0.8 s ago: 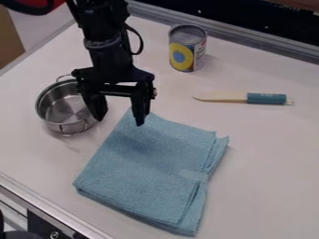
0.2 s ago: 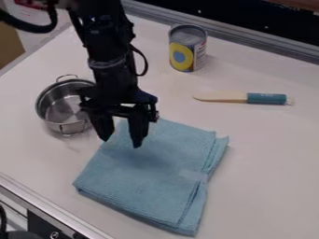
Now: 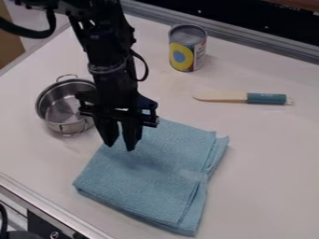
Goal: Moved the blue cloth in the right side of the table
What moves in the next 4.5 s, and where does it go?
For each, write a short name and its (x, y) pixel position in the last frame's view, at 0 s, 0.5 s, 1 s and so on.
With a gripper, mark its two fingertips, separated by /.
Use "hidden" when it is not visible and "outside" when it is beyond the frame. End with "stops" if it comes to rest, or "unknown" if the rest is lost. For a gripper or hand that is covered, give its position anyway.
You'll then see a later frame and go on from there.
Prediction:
blue folded cloth: (153, 170) (153, 170) (154, 170) (165, 168) (199, 169) (225, 161) (234, 156) (243, 152) stops
black robot gripper: (110, 146)/(130, 151) (125, 165)/(136, 168) (136, 177)/(141, 179) (149, 177)/(154, 178) (188, 178)/(193, 179) (214, 170)/(220, 171) (225, 158)/(232, 159) (236, 146)/(244, 147) (216, 126)/(240, 125) (192, 108)/(235, 106)

